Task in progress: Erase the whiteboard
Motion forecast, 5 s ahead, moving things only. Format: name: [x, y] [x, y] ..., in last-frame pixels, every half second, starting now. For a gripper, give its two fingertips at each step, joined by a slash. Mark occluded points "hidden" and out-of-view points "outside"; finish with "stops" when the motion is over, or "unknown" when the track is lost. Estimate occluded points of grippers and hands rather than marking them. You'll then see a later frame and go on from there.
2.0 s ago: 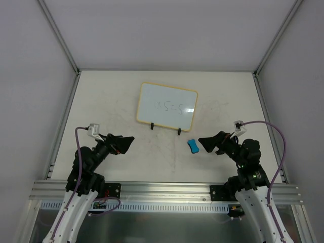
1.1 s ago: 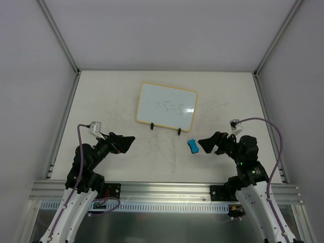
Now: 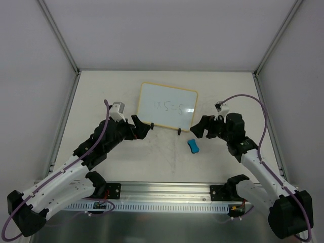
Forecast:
blue bone-shaped eraser: [193, 146] [193, 146] [193, 146] [193, 146] [193, 146] [186, 139] [168, 137] [157, 147] [155, 144] [151, 140] [151, 140]
robot's left gripper: [135, 125]/[150, 126] [132, 128]/[146, 129] [131, 130]/[145, 133] [131, 131]/[144, 133] [131, 131]/[144, 133] [135, 134]/[147, 139] [144, 134]/[149, 148] [151, 130]/[152, 146] [151, 130]/[149, 145] [153, 131]/[151, 145] [152, 133]/[151, 141]
robot's right gripper: [191, 128]/[203, 126] [191, 145]/[203, 141] [190, 150]/[201, 146] [190, 148]/[198, 145] [191, 149]/[195, 148] [184, 143]/[188, 141] [168, 143]/[169, 140] [159, 153]/[159, 149] [157, 150]/[157, 146] [152, 146]/[153, 142] [152, 146]/[153, 141]

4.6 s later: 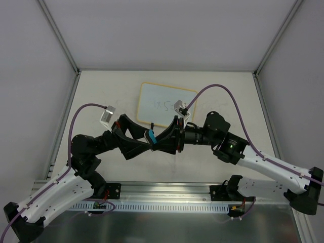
blue bone-shaped eraser: [151, 140] [151, 141] [151, 141] [151, 140] [150, 135] [146, 143] [139, 158] [136, 159] stops
robot's left gripper: [153, 132]/[151, 145] [153, 133]/[152, 141] [153, 135]/[153, 140] [151, 134]/[152, 139] [150, 129]/[153, 131] [147, 140]/[152, 140] [137, 154]/[143, 155] [134, 156]/[140, 156] [133, 156]/[141, 156] [134, 156]/[139, 156] [134, 158]/[141, 158]
robot's right gripper: [152, 146]/[153, 141] [152, 146]/[153, 141] [152, 148]/[154, 138] [168, 144]/[172, 134] [182, 128]/[189, 124] [189, 122]/[197, 120] [195, 117]/[203, 116] [197, 111]/[204, 111] [196, 110]/[202, 108] stops

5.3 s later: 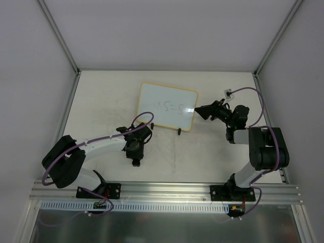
blue bone-shaped eraser: [137, 159] [137, 155] [140, 147] [139, 143] [142, 131] [145, 122] [151, 112] [153, 107] [154, 106] [154, 108] [152, 120]
robot's left gripper: [136, 158]/[140, 158] [136, 154]/[141, 154] [139, 145]/[143, 145] [138, 142]/[143, 142] [141, 130]/[146, 130] [144, 120]/[148, 120] [150, 109]/[154, 110] [152, 103]/[157, 104] [154, 101]/[158, 102] [153, 108]/[157, 109] [151, 120]/[155, 121]
robot's right gripper: [196, 108]/[201, 106] [194, 104]/[199, 103] [193, 99]/[196, 99] [192, 103]/[193, 103] [189, 104]/[190, 104] [187, 106]/[187, 106] stops

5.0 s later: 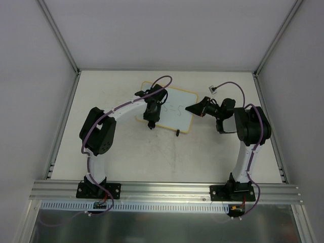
blue bone-shaped eraser: [152, 120] [153, 110] [153, 103] [156, 107] [160, 115] [158, 114] [152, 106] stops
robot's left gripper: [151, 120]/[155, 121] [152, 109]/[156, 109] [152, 101]/[156, 101] [158, 106]/[162, 107] [162, 118]/[166, 118] [153, 111]/[157, 110] [153, 106]/[157, 106] [164, 117]/[168, 117] [147, 107]/[151, 106] [150, 108]/[154, 107] [149, 107]/[153, 106]

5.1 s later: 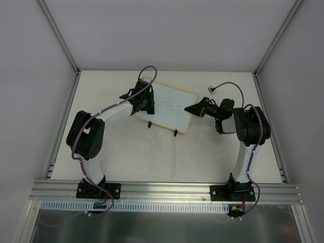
blue bone-shaped eraser: [150, 107] [151, 106] [162, 111] [174, 117] [184, 122] [176, 115] [159, 105] [158, 106] [170, 111] [183, 117] [174, 111]
robot's left gripper: [149, 106]/[153, 106] [151, 106]/[155, 106] [162, 110]/[166, 111] [173, 114]/[177, 115] [185, 123]/[189, 125] [176, 115]/[179, 115] [153, 103]/[156, 103] [153, 103]/[156, 103] [173, 112]/[177, 113] [183, 116]/[187, 117] [176, 110]/[179, 110]

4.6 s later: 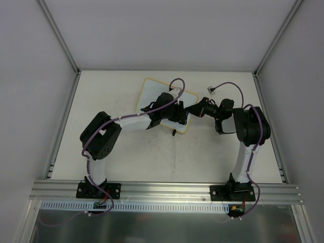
blue bone-shaped eraser: [183, 117] [170, 108] [157, 99] [166, 101] [182, 106] [183, 106] [173, 104] [175, 106] [180, 111] [172, 108] [175, 110]
robot's left gripper: [183, 116]/[187, 117] [169, 104]/[172, 105] [153, 96]/[157, 96] [158, 97]/[162, 97] [184, 106]/[187, 107] [182, 105]/[185, 106] [171, 102]/[175, 103] [175, 104]/[178, 105] [180, 110]/[184, 111] [167, 105]/[171, 106] [176, 109]/[179, 110]

